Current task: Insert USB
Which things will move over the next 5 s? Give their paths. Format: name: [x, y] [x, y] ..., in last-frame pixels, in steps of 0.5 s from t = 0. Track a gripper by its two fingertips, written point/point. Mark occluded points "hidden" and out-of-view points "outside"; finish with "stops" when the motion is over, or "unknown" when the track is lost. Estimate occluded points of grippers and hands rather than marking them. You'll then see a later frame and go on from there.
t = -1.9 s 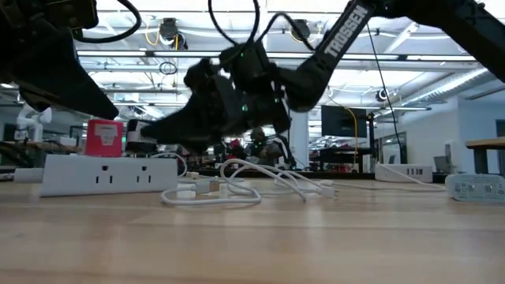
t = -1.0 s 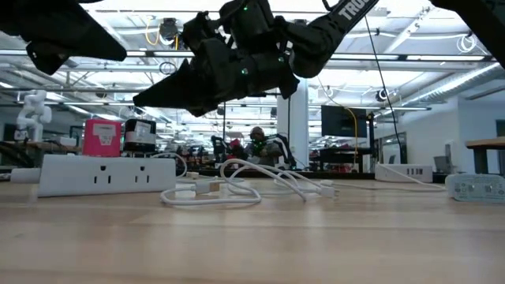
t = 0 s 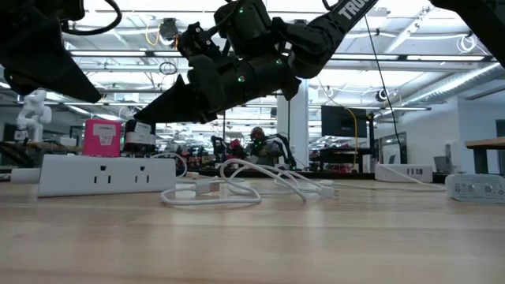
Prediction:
large white power strip: [107, 175] [87, 176] [75, 176] [73, 176] [81, 177] [76, 177] [71, 177] [60, 178] [54, 178] stops
pink charger: [103, 138] [82, 135] [69, 133] [62, 132] [78, 131] [62, 129] [45, 128] [16, 125] [11, 125] stops
black charger with white label: [140, 136] [124, 136] [114, 136] [110, 135] [125, 135] [113, 132] [102, 131] [76, 128] [62, 127] [53, 126] [52, 127]
robot's left gripper: [99, 88]/[99, 88] [98, 104]/[98, 104] [99, 108]/[99, 108] [111, 91]/[111, 91] [108, 105]/[108, 105] [128, 91]/[128, 91] [129, 101]/[129, 101] [88, 81]/[88, 81] [48, 74]/[48, 74] [50, 89]/[50, 89] [41, 115]/[41, 115]
robot's right gripper: [137, 126]/[137, 126] [125, 148]/[125, 148] [117, 146]/[117, 146] [113, 145]/[113, 145] [125, 107]/[126, 108] [179, 65]/[179, 67] [216, 103]/[216, 103] [214, 101]/[214, 101] [214, 101]/[214, 101] [215, 102]/[215, 102] [219, 105]/[219, 105]

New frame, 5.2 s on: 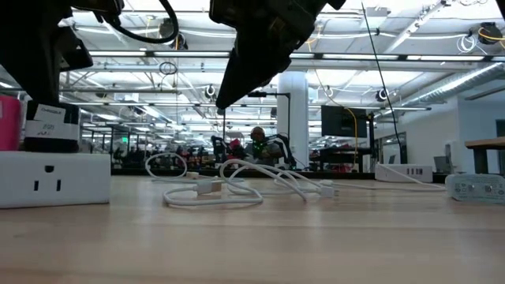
black charger with white label: [53, 127] [68, 129] [69, 131] [45, 131] [47, 131] [56, 132] [70, 133] [53, 132] [47, 132] stops
pale blue USB charger: [476, 188] [476, 188] [476, 188] [476, 188] [476, 188] [476, 188] [476, 188] [476, 188] [476, 188] [476, 188] [457, 187]
robot's left gripper: [46, 118]/[46, 118] [63, 126]/[63, 126] [60, 91]/[60, 91] outside outside outside [29, 97]/[29, 97] [117, 40]/[117, 40] [144, 41]/[144, 41] [156, 57]/[156, 57] [163, 76]/[163, 76]
robot's right gripper: [222, 107]/[222, 107] [224, 108]/[224, 108] [227, 110]/[227, 110] [229, 111]/[229, 111] [229, 111]/[229, 111] [229, 111]/[229, 111] [228, 111]/[228, 111] [324, 102]/[324, 102] outside [482, 172]/[482, 172] [494, 188]/[494, 188]

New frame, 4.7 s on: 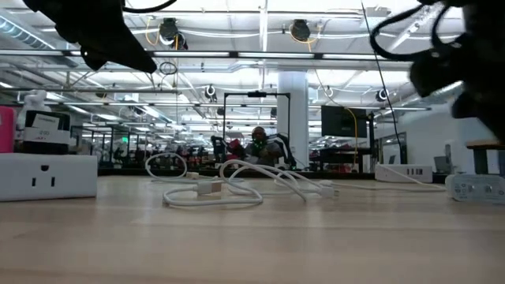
pale blue USB charger: [476, 188] [444, 186] [442, 186] [441, 186] [425, 185] [415, 185] [415, 185] [427, 176] [407, 128] [410, 139] [414, 150]
robot's left gripper: [155, 58]/[155, 58] [175, 81]/[175, 81] [176, 83]/[176, 83] [176, 83]/[176, 83] [176, 83]/[176, 83] [170, 84]/[170, 84] [170, 84]/[170, 84] [170, 84]/[170, 84] [164, 92]/[164, 92] [160, 97]/[160, 97] [156, 100]/[156, 100]
robot's right gripper: outside [415, 163]/[415, 163] [465, 160]/[452, 160] [453, 192]/[444, 191] [449, 193]/[449, 193] [443, 169]/[424, 168] [434, 189]/[402, 182] [445, 191]/[428, 187] [422, 114]/[414, 113] [421, 139]/[413, 137] [430, 147]/[422, 145]

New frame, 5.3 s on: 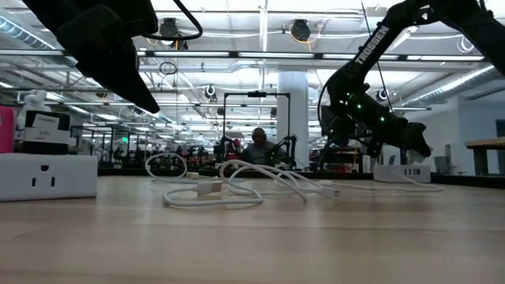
pale blue USB charger: [416, 155] [392, 164] [369, 174] [357, 180] [363, 181] [356, 181] stops
small white power strip with USB ports: [402, 174] [394, 174] [386, 174] [381, 174] stops
robot's left gripper: [156, 101]/[156, 101] [158, 101]/[158, 101] [149, 90]/[149, 90] [166, 78]/[166, 78] [177, 85]/[177, 85] [188, 118]/[188, 118] [269, 100]/[268, 99] [337, 137]/[333, 144] [350, 148]/[345, 150] [352, 157]/[347, 159] [355, 166]/[349, 168]
robot's right gripper: [426, 156]/[418, 154] [410, 177]/[404, 177] [370, 182]/[367, 182] [366, 172]/[358, 171] [400, 147]/[397, 147] [380, 182]/[380, 182] [418, 138]/[413, 144] [425, 67]/[422, 88] [427, 68]/[421, 88] [427, 68]/[420, 88] [421, 61]/[415, 83]

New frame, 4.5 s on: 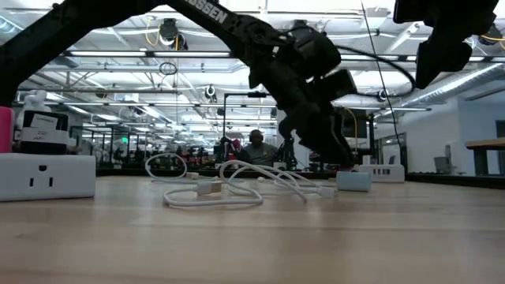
pale blue USB charger: [353, 181] [355, 182] [356, 182] [354, 182] [354, 182] [355, 182] [364, 116] [322, 67] [298, 53] [288, 57] [287, 73]
small white power strip with USB ports: [381, 174] [381, 174] [381, 174] [381, 174] [381, 174] [381, 174] [381, 174] [381, 174] [381, 174] [374, 174] [363, 175]
robot's left gripper: [352, 157]/[347, 159] [355, 166]/[349, 168] [360, 146]/[358, 148] [358, 147]/[355, 149] [357, 162]/[352, 167] [369, 170]/[370, 173] [371, 99]/[374, 91] [324, 53]/[326, 41] [302, 38]/[303, 24] [284, 46]/[286, 34] [287, 63]/[289, 52]
robot's right gripper: [427, 68]/[420, 88] [421, 61]/[415, 83] [421, 57]/[414, 80] [425, 55]/[417, 78] [423, 52]/[415, 77] [416, 56]/[410, 77] [388, 69]/[390, 76] [382, 79]/[383, 79] [379, 135]/[379, 135] [380, 170]/[380, 170] [358, 175]/[358, 175]

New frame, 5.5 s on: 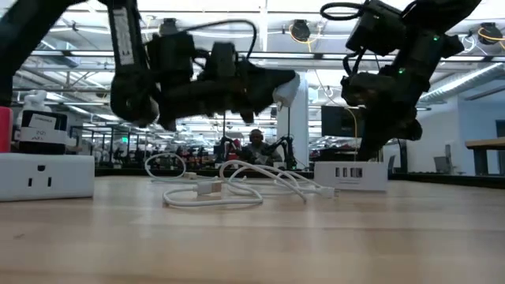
pale blue USB charger: [286, 89] [326, 111] [339, 126] [339, 135] [340, 143] [339, 143] [340, 144] [339, 145] [339, 141] [341, 135] [343, 128]
small white power strip with USB ports: [351, 176] [354, 177] [351, 177] [350, 177] [349, 177] [347, 177] stops
robot's left gripper: [295, 82]/[296, 71] [335, 100]/[338, 89] [345, 111]/[350, 102] [345, 127]/[351, 120] [345, 133]/[351, 127] [345, 135]/[351, 129] [345, 137]/[350, 132] [345, 138]/[350, 132] [345, 128]/[348, 123] [345, 120]/[345, 120] [327, 129]/[327, 129]
robot's right gripper: [372, 174]/[372, 174] [374, 174]/[374, 174] [369, 172]/[369, 172] [366, 170]/[366, 170] [372, 153]/[373, 154] [385, 130]/[368, 124] [356, 141]/[337, 128] [344, 154]/[328, 140] [344, 149]/[336, 142] [356, 131]/[348, 126] [365, 132]/[354, 127]

